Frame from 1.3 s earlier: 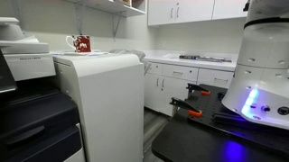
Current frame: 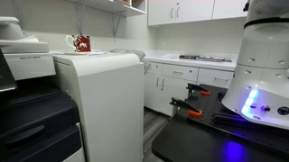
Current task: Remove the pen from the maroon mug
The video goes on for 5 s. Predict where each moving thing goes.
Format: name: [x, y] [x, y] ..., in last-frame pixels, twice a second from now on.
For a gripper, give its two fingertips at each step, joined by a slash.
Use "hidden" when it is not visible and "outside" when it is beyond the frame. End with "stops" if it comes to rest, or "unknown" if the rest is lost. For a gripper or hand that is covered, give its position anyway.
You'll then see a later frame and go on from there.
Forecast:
orange pen with black ends: [82, 42] [82, 42] [82, 42] [82, 42] [82, 42] [82, 42] [82, 42] [81, 41] [75, 32] [72, 24] [87, 34]
gripper: outside outside [103, 3]/outside [96, 14]/[78, 12] [93, 27]/[79, 27] [87, 32]/[75, 32] [86, 35]/[76, 35] [83, 38]/[80, 38] [77, 31]/[74, 30] [67, 11]/[64, 11] [86, 37]/[84, 37]

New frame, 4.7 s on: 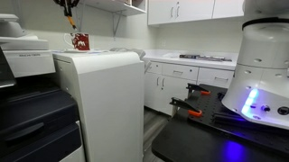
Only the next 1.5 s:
orange pen with black ends: [71, 21] [95, 40] [104, 48] [105, 51]
gripper: [70, 16]/[66, 16] [94, 43]/[92, 44] [102, 40]/[100, 41] [97, 21]/[86, 20]

